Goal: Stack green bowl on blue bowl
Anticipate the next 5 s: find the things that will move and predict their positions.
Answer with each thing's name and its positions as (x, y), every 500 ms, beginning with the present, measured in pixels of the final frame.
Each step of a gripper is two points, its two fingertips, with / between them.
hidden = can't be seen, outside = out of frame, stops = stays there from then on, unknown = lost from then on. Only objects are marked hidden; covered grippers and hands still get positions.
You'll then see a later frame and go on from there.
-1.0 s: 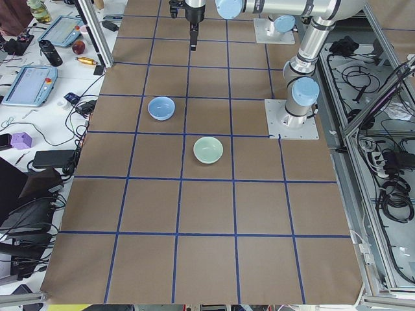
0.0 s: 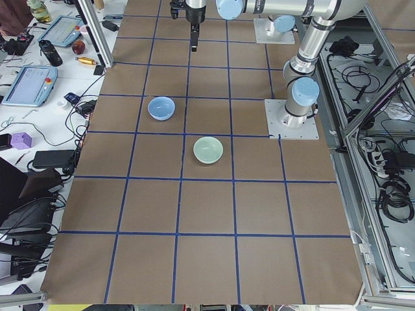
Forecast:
green bowl: (208, 150) (208, 150) (208, 150) (208, 150) (208, 150) (208, 150) (208, 150) (208, 150) (205, 147) (198, 139) (185, 126)
robot gripper: (194, 52)/(194, 47) (194, 52)/(194, 48) (196, 72)/(196, 67) (199, 103)/(199, 97) (202, 131)/(202, 124) (203, 147)/(203, 139) (205, 163)/(205, 155) (206, 170)/(206, 163) (204, 165)/(204, 160) (196, 157)/(196, 153) (181, 142)/(181, 139)

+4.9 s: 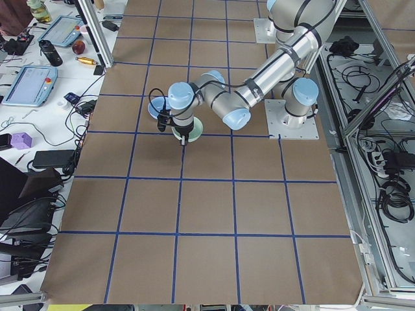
green bowl: (187, 129) (178, 117) (168, 106) (161, 99) (161, 102) (161, 105) stops
robot gripper: (184, 145)/(184, 142) (174, 132)/(174, 129) (165, 119)/(165, 116) (159, 111)/(159, 108) (159, 114)/(159, 110) (158, 117)/(158, 112) (160, 105)/(160, 100) (166, 84)/(166, 79) (176, 69)/(176, 64) (187, 54)/(187, 49) (192, 47)/(192, 42)

